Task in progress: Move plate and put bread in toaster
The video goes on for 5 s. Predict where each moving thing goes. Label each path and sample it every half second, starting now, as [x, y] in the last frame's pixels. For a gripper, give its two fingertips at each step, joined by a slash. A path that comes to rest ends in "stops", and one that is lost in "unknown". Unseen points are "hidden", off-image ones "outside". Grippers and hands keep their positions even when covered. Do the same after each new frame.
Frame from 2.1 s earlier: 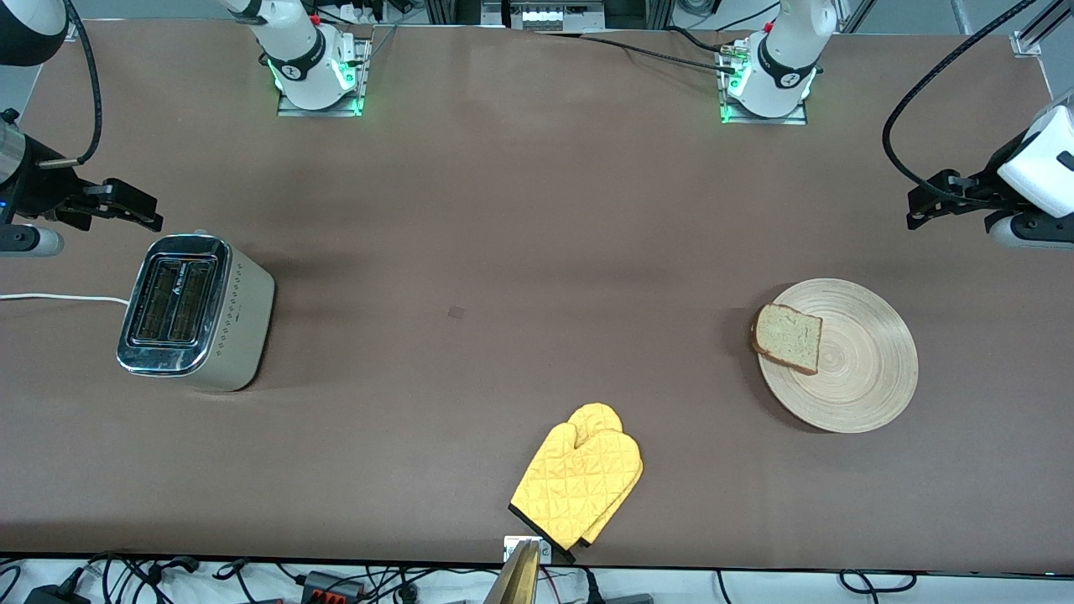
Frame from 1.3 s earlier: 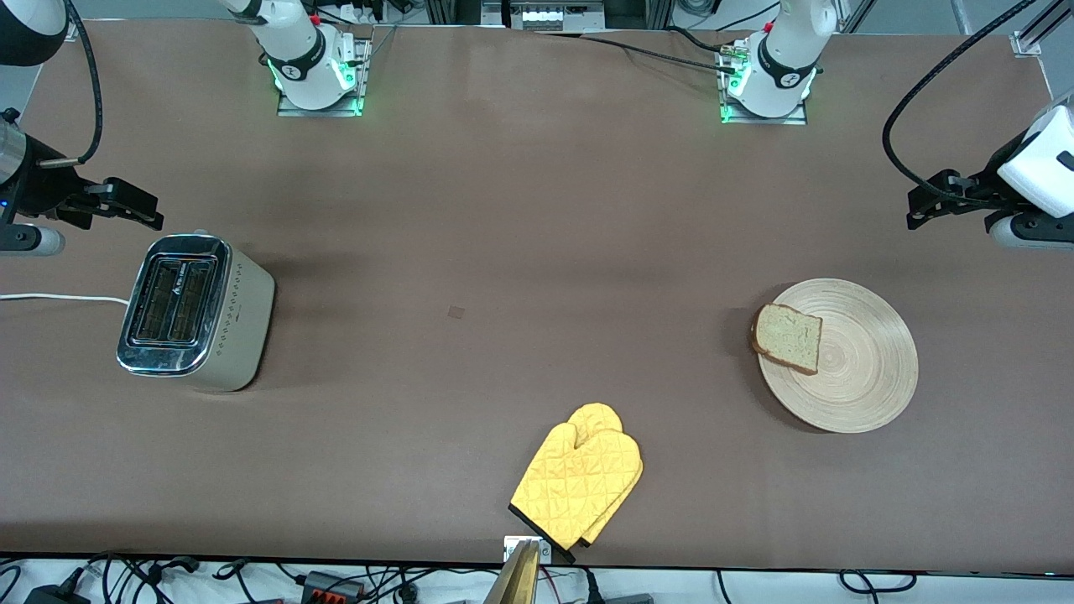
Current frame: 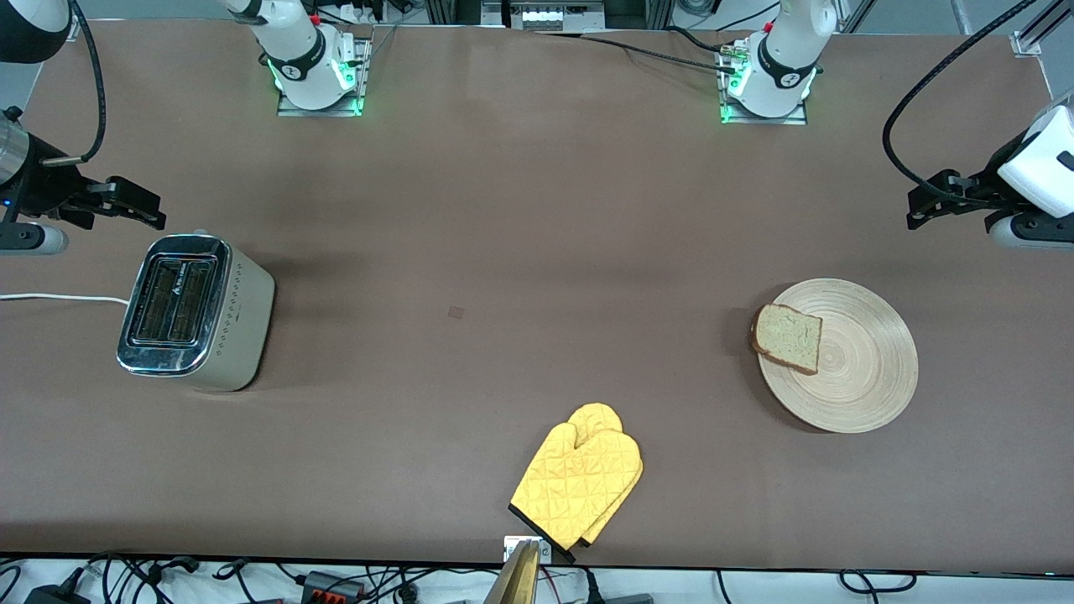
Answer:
robot's left gripper: [912, 222]/[984, 227] [912, 222]/[984, 227] [914, 223]/[986, 227] [917, 223]/[988, 226] [917, 223]/[988, 226] [899, 223]/[964, 226] [952, 276]/[1002, 277] [964, 315]/[978, 323] [918, 336]/[915, 346] [893, 342]/[889, 347] [890, 345]/[890, 346]
robot's right gripper: [94, 222]/[159, 223] [94, 222]/[159, 223] [95, 222]/[160, 223] [101, 219]/[166, 219] [101, 219]/[166, 219] [100, 219]/[165, 218] [113, 210]/[177, 209] [135, 217]/[198, 214] [146, 226]/[206, 225] [160, 233]/[218, 232] [165, 229]/[222, 227]

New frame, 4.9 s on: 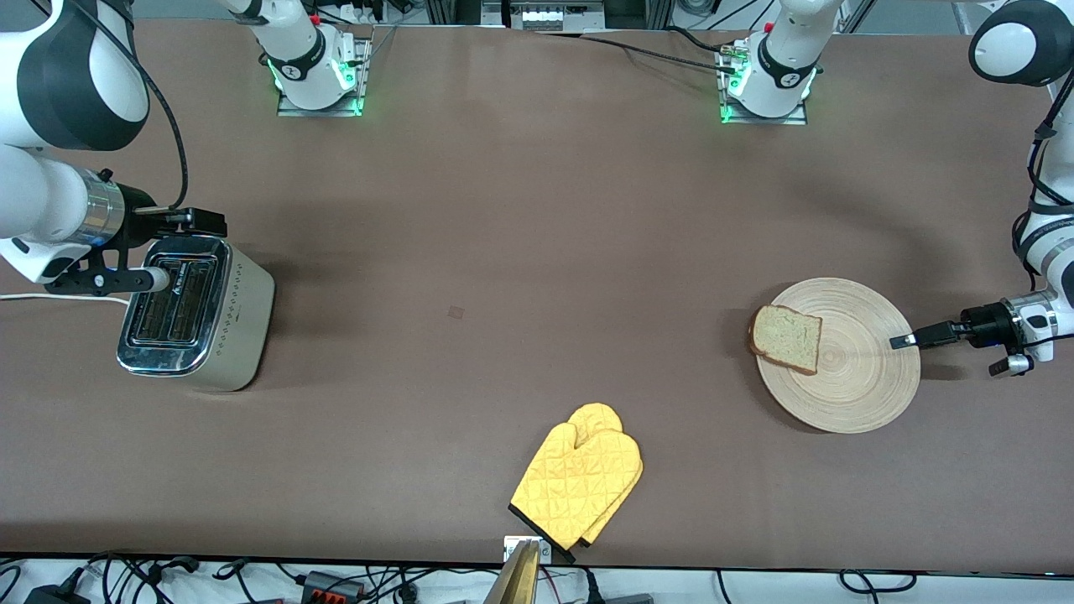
round wooden plate: [837, 354] [818, 346] [755, 343] [639, 321] [543, 302] [511, 299] [506, 301] stops
slice of bread: [785, 337] [769, 325] [706, 319] [590, 303] [497, 288] [467, 285] stops
robot's left gripper: [891, 345]/[890, 346] [875, 342]/[874, 343] [812, 342]/[812, 343] [700, 315]/[701, 316] [593, 295]/[594, 296] [562, 290]/[563, 291] [552, 296]/[558, 300] [604, 323]/[620, 337] [706, 324]/[714, 348] [788, 300]/[805, 321] [789, 273]/[836, 292]
robot's right gripper: [163, 231]/[221, 230] [188, 228]/[242, 225] [236, 251]/[281, 249] [245, 249]/[289, 247] [258, 252]/[303, 248] [259, 248]/[304, 244] [308, 268]/[349, 266] [352, 277]/[385, 284] [389, 276]/[419, 287] [406, 276]/[433, 287] [417, 279]/[432, 286]

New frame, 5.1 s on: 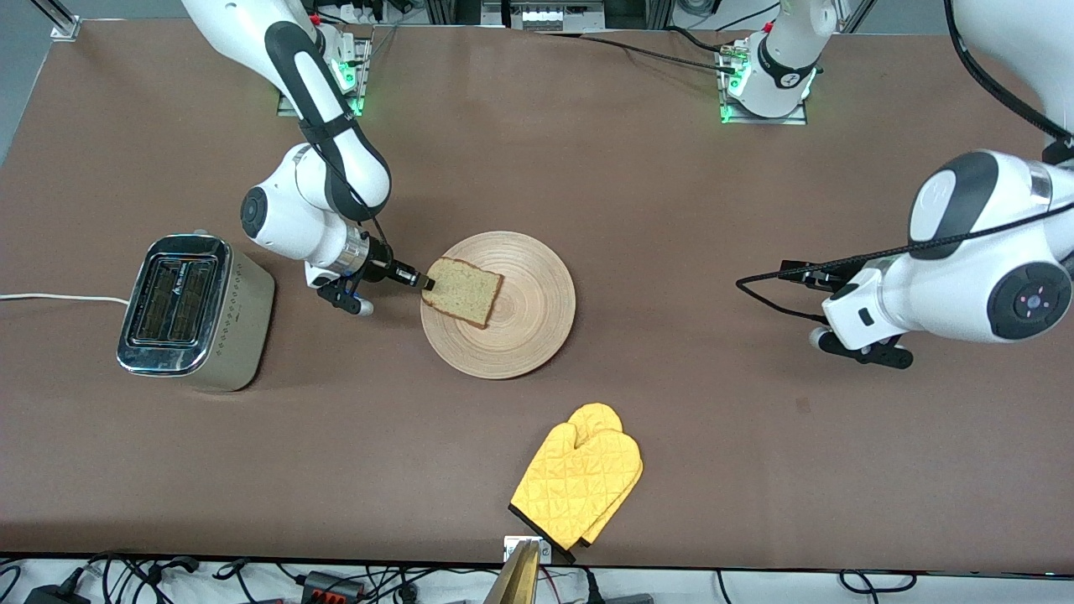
slice of bread: [463, 292] [463, 292] [451, 299] [386, 286] [301, 280] [215, 273] [135, 268] [143, 282] [152, 296] stops
robot's left gripper: [786, 271]/[838, 284] [811, 251]/[873, 256] [888, 239]/[955, 234] [887, 231]/[954, 230] [888, 216]/[955, 216] stops
robot's right gripper: [421, 280]/[431, 285] [426, 282]/[427, 283] [416, 288]/[417, 289] [345, 277]/[347, 277] [193, 242]/[196, 242] [93, 244]/[97, 244] [89, 274]/[93, 274] [97, 300]/[101, 300] [106, 304]/[111, 304] stops

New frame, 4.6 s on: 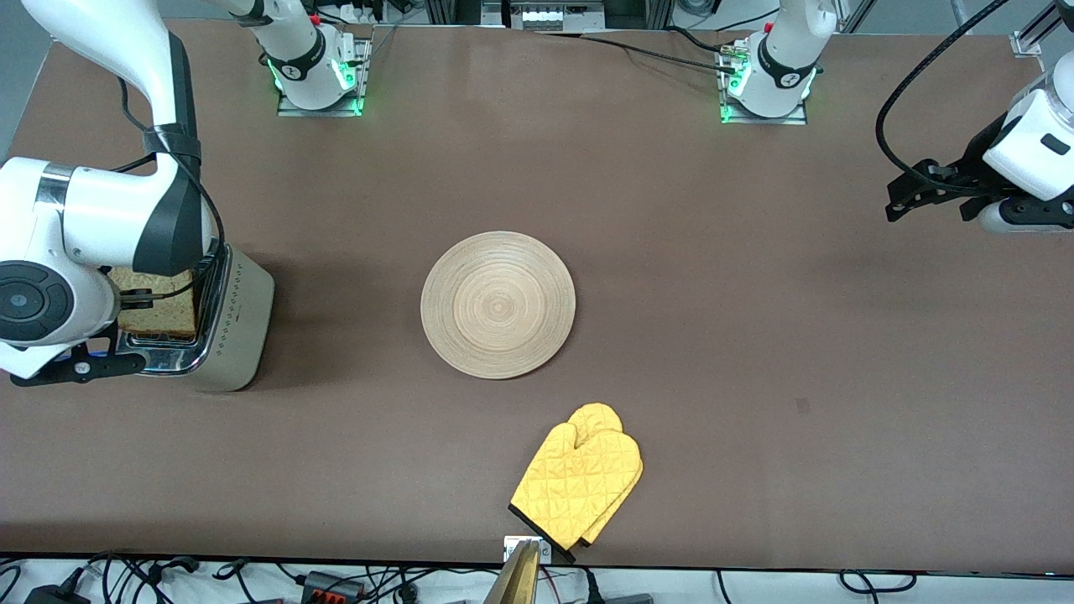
slice of bread: [154, 299] [158, 300] [165, 295] [167, 294] [171, 294] stops
robot's right gripper: [103, 300]/[107, 300] [111, 303]/[115, 302] [126, 288]/[130, 288] [127, 290]/[131, 290] [127, 298]/[147, 297] [123, 301]/[189, 297] [127, 294]/[194, 289] [141, 284]/[206, 280] [123, 268]/[187, 265] [126, 258]/[186, 255] [100, 265]/[166, 261]

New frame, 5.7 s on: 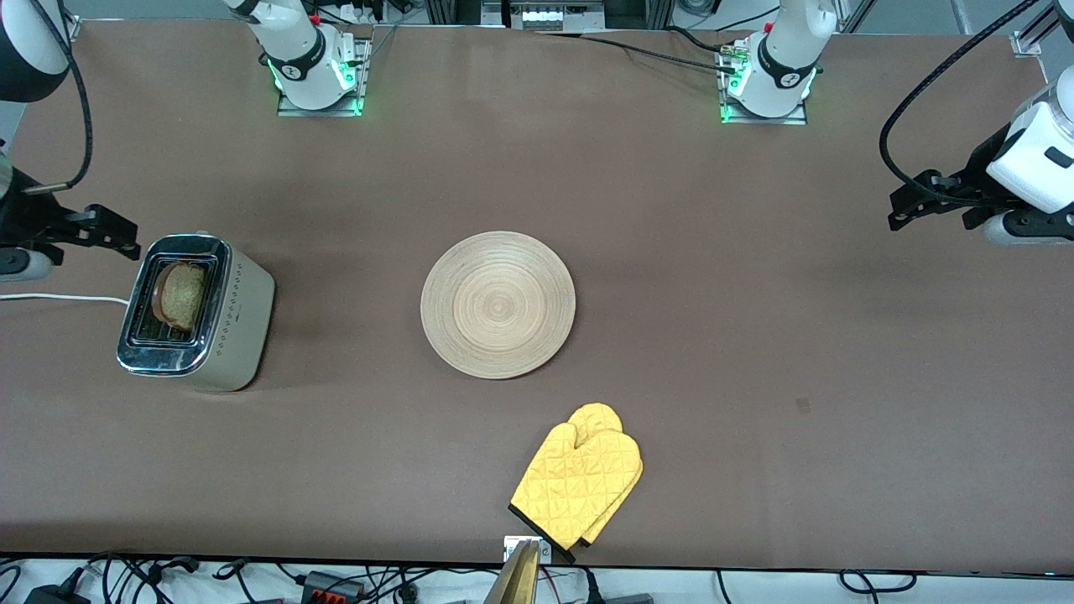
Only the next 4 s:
robot's right gripper: [66, 258]/[136, 253] [60, 249]/[131, 243] [76, 227]/[142, 221] [79, 219]/[145, 215] stops

